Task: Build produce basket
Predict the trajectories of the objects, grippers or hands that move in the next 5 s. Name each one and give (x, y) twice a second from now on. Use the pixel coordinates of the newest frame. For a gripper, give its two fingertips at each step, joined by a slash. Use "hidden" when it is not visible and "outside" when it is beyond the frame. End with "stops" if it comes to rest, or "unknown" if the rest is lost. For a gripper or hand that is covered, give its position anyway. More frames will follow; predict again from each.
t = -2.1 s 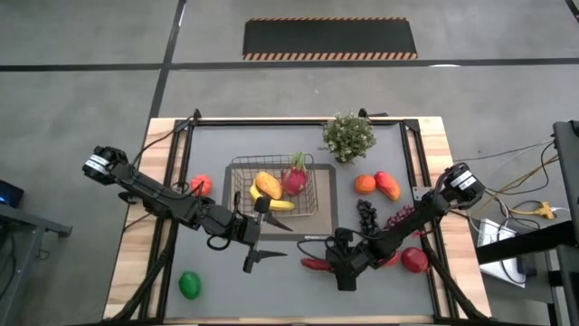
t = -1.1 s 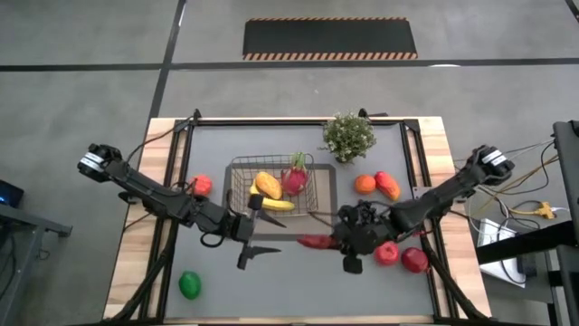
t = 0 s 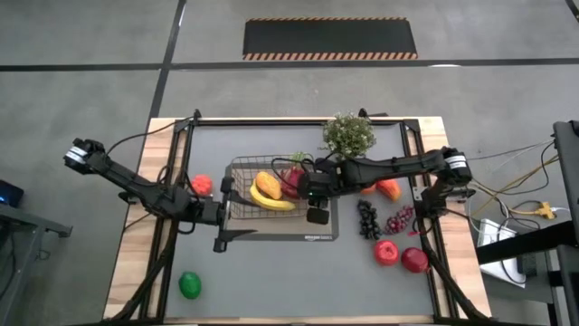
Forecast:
dark red chili pepper: (296, 192) (297, 195) (299, 204) stops
robot's right gripper: (309, 197)/(310, 191) (311, 199)/(312, 191) (311, 202)/(312, 187) (317, 197)/(321, 182) (341, 184)/(355, 167) (356, 181)/(373, 168) (356, 182)/(375, 175) (354, 182)/(372, 177) (353, 183)/(370, 177) (354, 183)/(368, 179) (350, 184)/(363, 178)

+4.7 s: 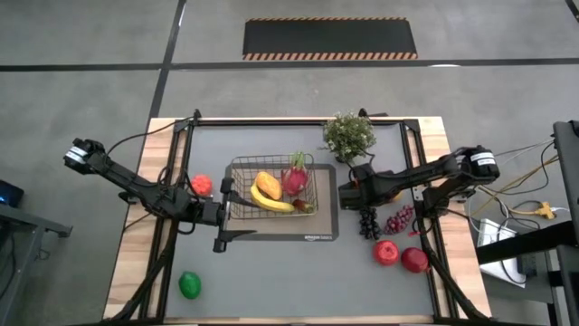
orange: (363, 185) (353, 188) (339, 195) (325, 201) (314, 206) (315, 206) (313, 203) (293, 194) (269, 184) (254, 177) (253, 177)
robot's left gripper: (260, 208)/(257, 230) (260, 208)/(257, 230) (266, 210)/(265, 233) (296, 214)/(297, 244) (311, 193)/(318, 220) (313, 194)/(319, 220) (312, 195)/(318, 216) (288, 182)/(298, 197) (253, 173)/(267, 183) (248, 170)/(262, 178) (246, 169)/(263, 178)
robot's right gripper: (355, 183)/(368, 179) (345, 189)/(357, 183) (321, 206)/(326, 196) (317, 208)/(319, 196) (317, 207)/(319, 196) (317, 207)/(319, 196) (316, 207)/(320, 191) (321, 205)/(325, 187) stops

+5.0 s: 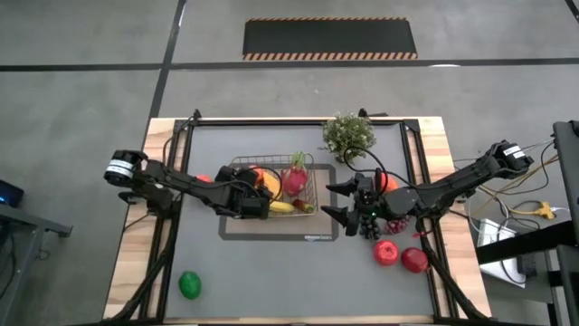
black grape bunch: (368, 220) (368, 220) (368, 220) (368, 220) (368, 220) (368, 220) (368, 220) (368, 220) (367, 220) (360, 218) (349, 215)
robot's left gripper: (246, 169)/(263, 178) (246, 169)/(263, 178) (258, 170)/(273, 184) (277, 188)/(287, 209) (276, 190)/(284, 212) (271, 185)/(281, 206) (271, 185)/(280, 206) (270, 184)/(280, 205) (263, 180)/(274, 200) (253, 174)/(266, 194) (250, 172)/(263, 191)
robot's right gripper: (321, 206)/(326, 188) (321, 206)/(326, 188) (321, 213)/(324, 196) (326, 235)/(328, 220) (343, 229)/(355, 218) (356, 224)/(373, 216) (361, 225)/(379, 216) (362, 224)/(373, 218) (363, 223)/(369, 220) (358, 219)/(360, 217) (351, 214)/(352, 213)

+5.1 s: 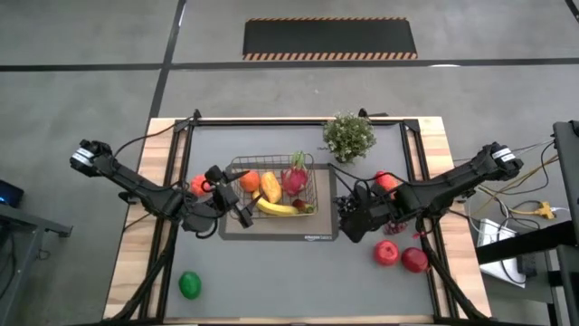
black grape bunch: (346, 215) (321, 214) (302, 198) (284, 182) (273, 174) (274, 178) (270, 187) stops
robot's left gripper: (250, 171)/(263, 191) (246, 166)/(260, 186) (245, 179)/(257, 202) (245, 183)/(255, 207) stops
robot's right gripper: (348, 214)/(349, 213) (326, 213)/(326, 212) (303, 183)/(304, 181) (286, 168)/(286, 166) (271, 169)/(271, 168) (273, 169)/(276, 165) (271, 172)/(277, 161) (276, 176)/(282, 164) (298, 203)/(302, 189) (330, 204)/(339, 187) (357, 198)/(370, 181)

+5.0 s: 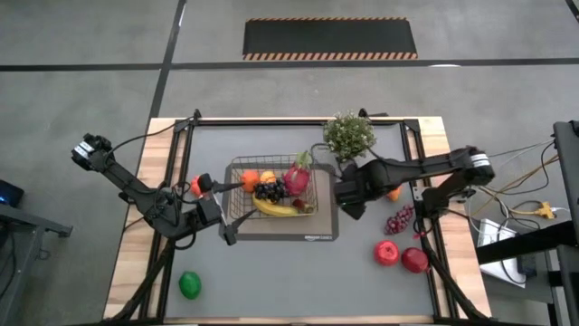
red-orange mango: (387, 186) (387, 186) (387, 186) (387, 186) (386, 188) (378, 196) (352, 208) (333, 215) (316, 220) (306, 224) (306, 224)
robot's left gripper: (245, 184)/(256, 208) (245, 184)/(256, 208) (245, 184)/(256, 208) (245, 184)/(256, 208) (245, 184)/(256, 208) (246, 184)/(256, 208) (248, 186)/(258, 210) (262, 199)/(270, 225) (282, 202)/(288, 229) (305, 205)/(308, 230) (310, 210)/(312, 232)
robot's right gripper: (357, 198)/(370, 181) (375, 188)/(390, 174) (381, 189)/(396, 176) (380, 190)/(394, 178) (382, 189)/(391, 183) (370, 198)/(379, 190) (350, 218)/(354, 207) (320, 224)/(322, 210) (306, 232)/(308, 217) stops

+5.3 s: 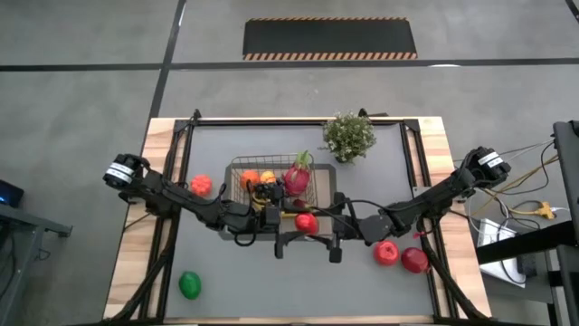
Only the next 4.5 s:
red-orange mango: (306, 224) (304, 222) (277, 202) (265, 200) (253, 197) (251, 199) stops
robot's left gripper: (310, 212)/(311, 229) (308, 212)/(310, 227) (280, 189)/(286, 201) (265, 186)/(272, 196) (254, 183)/(263, 192) (250, 184)/(260, 193) (249, 183)/(261, 195) (265, 184)/(275, 200) (270, 184)/(279, 201) (270, 183)/(279, 201)
robot's right gripper: (306, 233)/(308, 215) (307, 236)/(310, 210) (316, 231)/(319, 206) (316, 231)/(320, 206) (317, 231)/(320, 206) (316, 231)/(320, 207) (316, 231)/(320, 207) (322, 246)/(325, 224) (353, 250)/(368, 234) (372, 258)/(391, 246)

